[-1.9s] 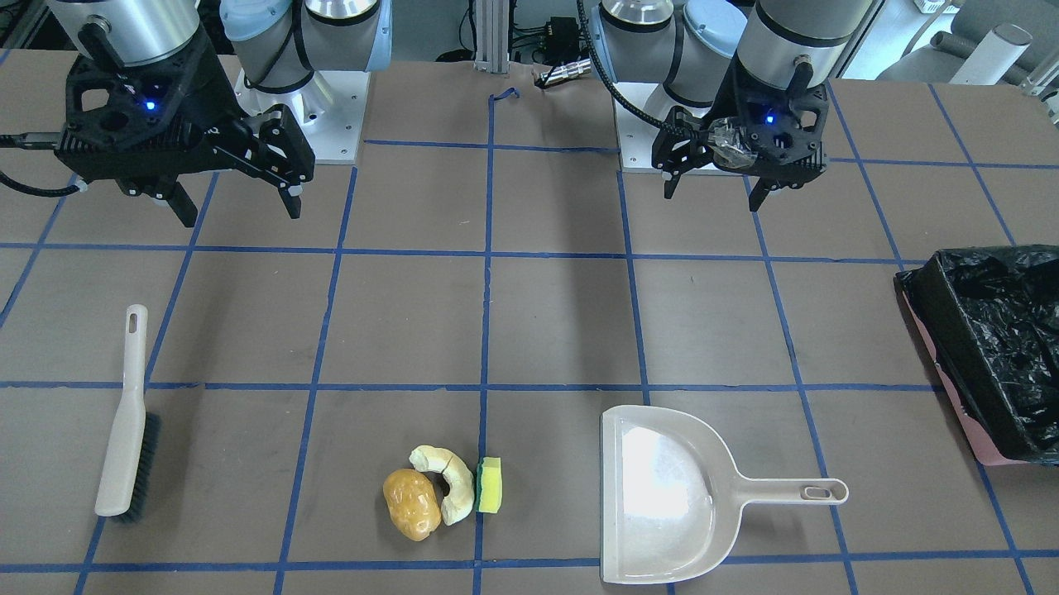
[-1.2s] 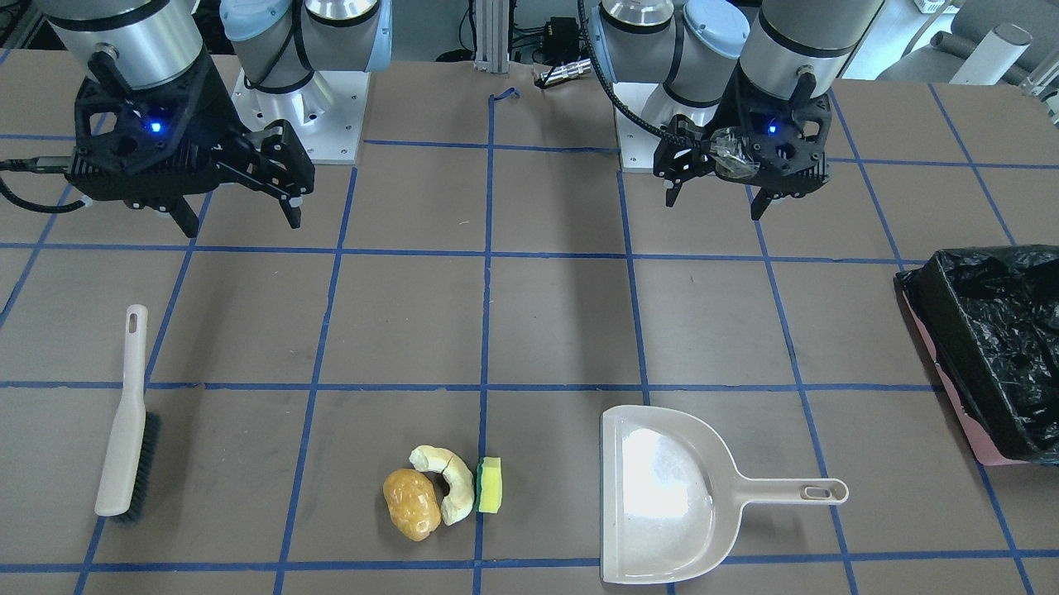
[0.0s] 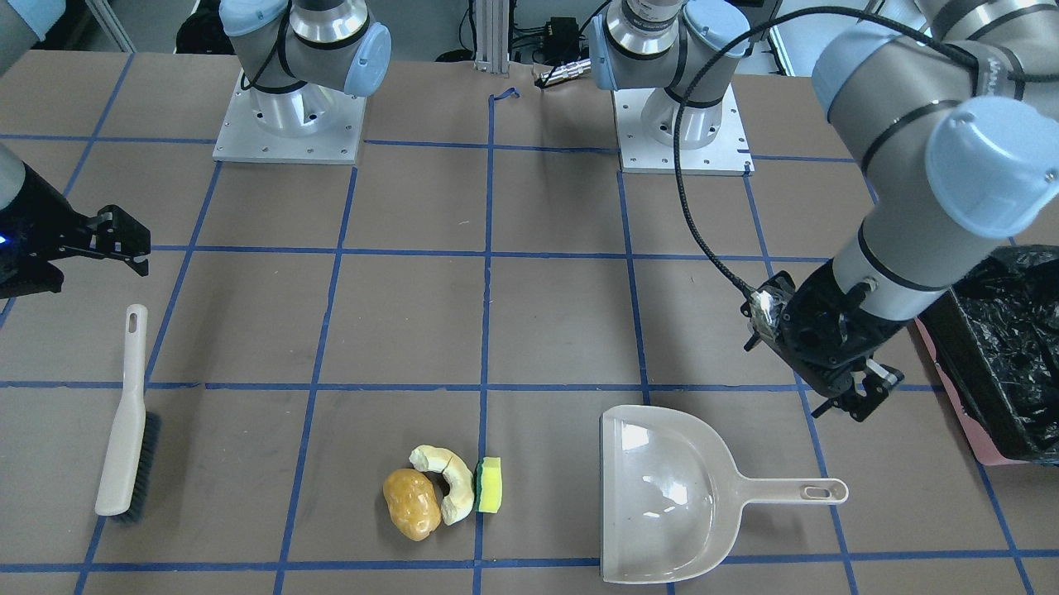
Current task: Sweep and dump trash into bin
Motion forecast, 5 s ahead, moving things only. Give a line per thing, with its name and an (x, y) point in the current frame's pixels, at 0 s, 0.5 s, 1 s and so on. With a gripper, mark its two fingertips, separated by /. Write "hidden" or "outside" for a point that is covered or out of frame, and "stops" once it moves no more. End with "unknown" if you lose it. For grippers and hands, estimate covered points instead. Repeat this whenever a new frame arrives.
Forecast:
white hand brush: (127, 423) (127, 423) (127, 423) (129, 423) (132, 423) (136, 423) (141, 425) (146, 428) (149, 420) (150, 411) (152, 412)
robot's left gripper: (812, 411)/(751, 351) (813, 495)/(787, 420) (815, 518)/(800, 445) (823, 535)/(810, 462) (818, 543)/(805, 470) (813, 542)/(801, 470) (809, 538)/(797, 467) (806, 536)/(795, 465) (802, 531)/(791, 462) (804, 517)/(797, 474) (804, 508)/(799, 483)
robot's right gripper: (143, 272)/(62, 287) (154, 313)/(81, 327) (160, 326)/(91, 339) (168, 324)/(104, 335) (172, 329)/(116, 338) (151, 335)/(136, 337) (140, 337)/(133, 338) (153, 338)/(147, 338) (159, 337)/(150, 337) (178, 335)/(138, 339) (173, 337)/(144, 340)

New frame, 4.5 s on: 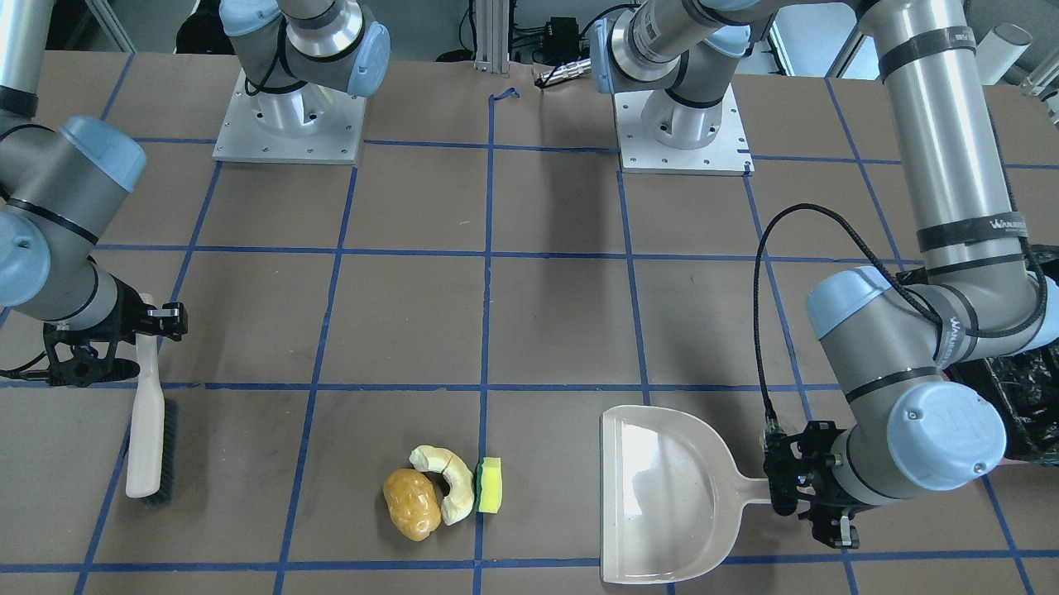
white hand brush: (151, 410) (152, 413) (154, 415) (156, 418) (251, 442) (348, 466) (391, 456) (430, 448) (468, 440) (510, 437) (552, 435)
golden-brown potato: (412, 504) (412, 504) (412, 504) (412, 504) (412, 504) (413, 504) (432, 507) (458, 506) (488, 505) (519, 520) (550, 543)
pale curved croissant: (447, 478) (447, 478) (447, 478) (447, 478) (447, 478) (447, 478) (459, 476) (483, 473) (512, 469) (545, 475) (579, 486)
yellow-green sponge: (490, 484) (490, 484) (490, 484) (490, 484) (490, 484) (490, 484) (498, 482) (518, 479) (544, 475) (572, 472) (600, 470)
robot's right gripper: (178, 335)/(139, 339) (170, 338)/(146, 340) (161, 339)/(142, 340) (178, 340)/(158, 340) (276, 363)/(256, 362) (367, 380)/(349, 378) (419, 377)/(402, 375) (455, 367)/(438, 364) (496, 359)/(479, 355) (544, 359)/(528, 354) (588, 357)/(572, 352)

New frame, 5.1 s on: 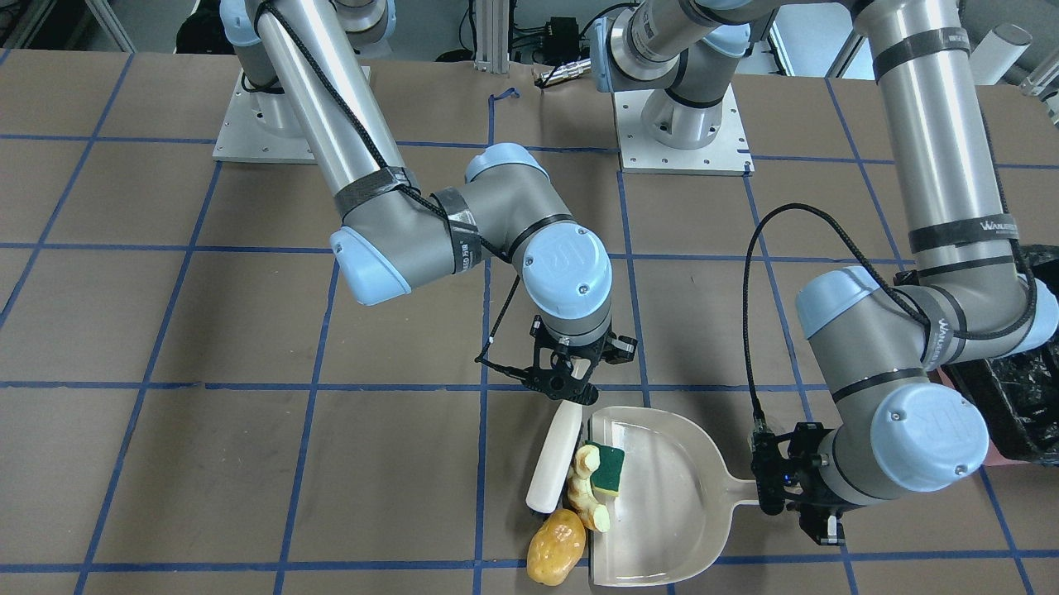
white hand brush: (561, 435) (594, 435) (620, 436) (568, 454) (515, 472) (466, 489) (486, 485) (507, 481) (534, 474) (580, 462) (596, 460)
golden-brown potato: (556, 547) (556, 550) (556, 552) (556, 552) (556, 552) (556, 552) (566, 545) (576, 539) (593, 536) (629, 542) (645, 545)
pale curved croissant: (586, 488) (609, 497) (630, 506) (629, 506) (628, 507) (627, 507) (634, 507) (641, 506) (646, 502) (647, 489) (651, 485)
yellow-green sponge: (606, 469) (638, 485) (669, 499) (670, 500) (671, 500) (672, 501) (677, 500) (683, 498) (685, 493) (681, 479) (679, 473)
robot's right gripper: (594, 355)/(578, 351) (627, 358)/(610, 353) (660, 354)/(643, 350) (679, 343)/(661, 338) (585, 349)/(567, 345) (489, 390)/(470, 388) (449, 427)/(431, 428) (471, 422)/(454, 426) (521, 398)/(505, 401) (570, 383)/(553, 385) (612, 381)/(594, 382)

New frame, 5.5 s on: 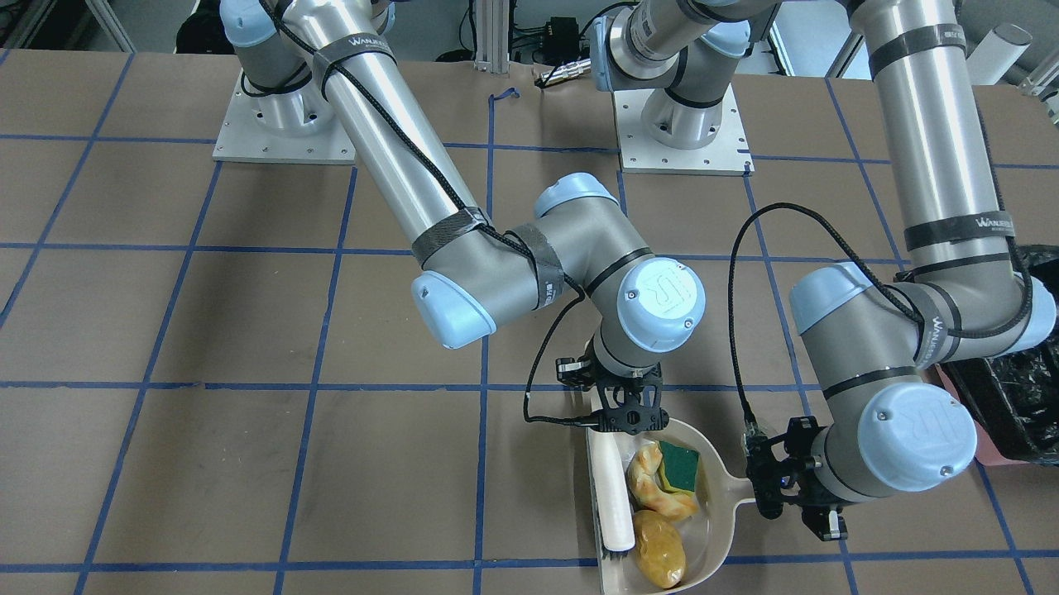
white hand brush: (609, 458) (471, 477) (333, 495) (225, 484) (126, 465) (109, 454) (108, 450) (109, 450) stops
white dustpan: (672, 502) (672, 502) (672, 502) (718, 487) (776, 469) (877, 403) (952, 351) (994, 322) (1036, 293) (1057, 280) (1057, 283)
golden-brown potato: (659, 549) (659, 549) (659, 550) (708, 535) (769, 515) (870, 446) (947, 391) (991, 360) (1035, 329) (1057, 314) (1057, 316)
pale curved croissant: (655, 483) (655, 483) (654, 483) (699, 466) (755, 446) (851, 384) (928, 336) (980, 310) (1031, 284) (1057, 271) (1057, 274)
yellow-green sponge: (678, 468) (678, 468) (677, 468) (721, 451) (777, 431) (875, 373) (928, 340) hidden hidden hidden hidden
robot's left gripper: (794, 499)/(788, 474) (792, 499)/(786, 474) (794, 499)/(787, 475) (829, 493)/(821, 468) (899, 463)/(890, 438) (999, 416)/(990, 392) outside outside outside outside outside
robot's right gripper: (605, 381)/(588, 382) (542, 387)/(524, 386) (376, 405)/(356, 403) (223, 391)/(203, 391) (150, 384)/(130, 384) (132, 372)/(112, 372) (139, 368)/(119, 368) (153, 365)/(134, 365) (142, 372)/(123, 371) stops

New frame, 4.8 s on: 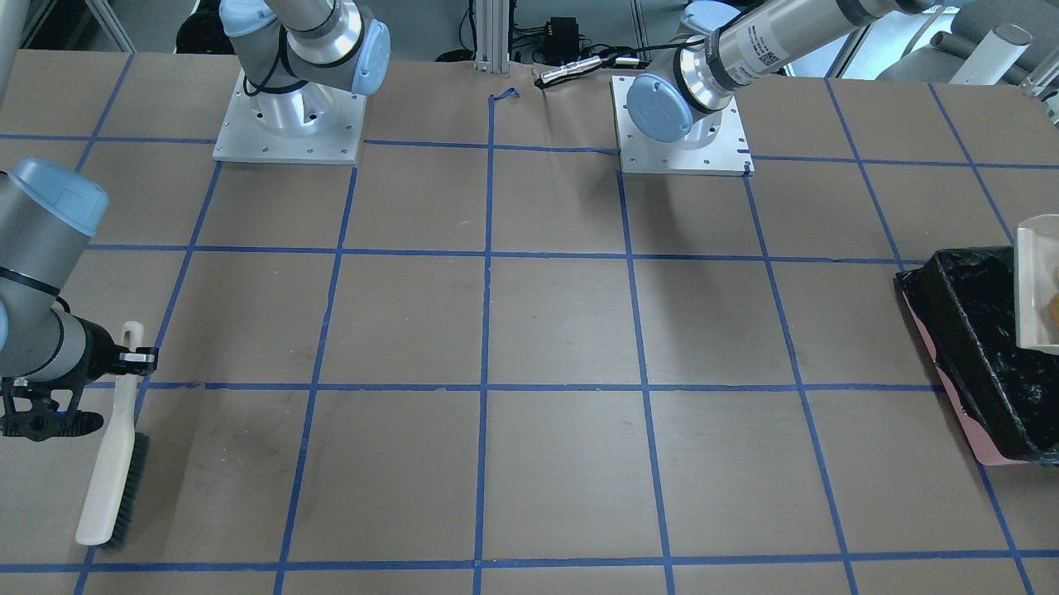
white dustpan: (1057, 283) (1057, 285) (1057, 283) (1057, 282) (1057, 283) (1057, 284) hidden hidden hidden (1057, 278) (1033, 295)
golden-brown potato: (1057, 317) (1057, 315) (1053, 310) (1034, 307) (1005, 307) (976, 307) (975, 307) (974, 306) (973, 306) (973, 306) hidden
pale curved croissant: (1057, 274) (1057, 274) (1057, 273) (1057, 275) (1052, 282) (1047, 290) (1028, 299) (1010, 308) (991, 317) (991, 317) hidden
robot's right gripper: (144, 369)/(124, 369) (147, 369)/(128, 369) (150, 369)/(127, 369) (156, 370)/(123, 370) (134, 385)/(62, 384) (81, 323)/outside (174, 278)/(81, 267) (265, 241)/(172, 236) (280, 210)/(190, 206) (282, 192)/(192, 188) (284, 190)/(193, 190)

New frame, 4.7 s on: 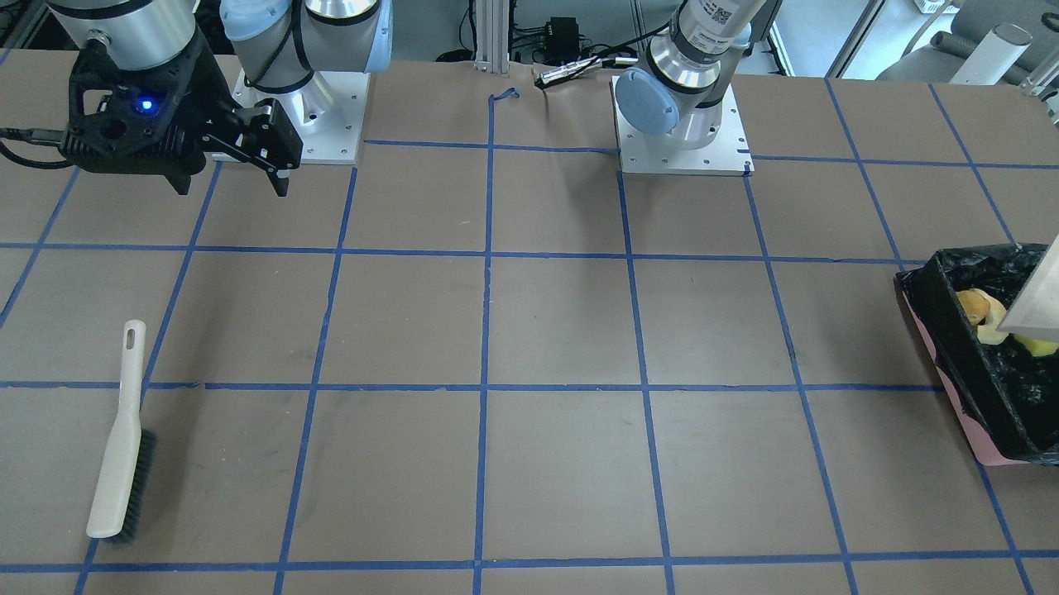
white dustpan: (1057, 278) (1017, 305) (975, 333) (896, 385) (808, 443) (745, 464) (695, 475) (681, 473) stops
robot's left gripper: outside outside outside outside (964, 451)/(953, 424) (868, 477)/(859, 451) (824, 485)/(819, 460) (806, 485)/(802, 461) (798, 485)/(794, 461) (796, 490)/(792, 458) (800, 487)/(790, 433)
robot's right gripper: (282, 191)/(192, 189) (284, 191)/(194, 191) (284, 193)/(193, 193) (281, 199)/(189, 200) (279, 203)/(187, 203) stops

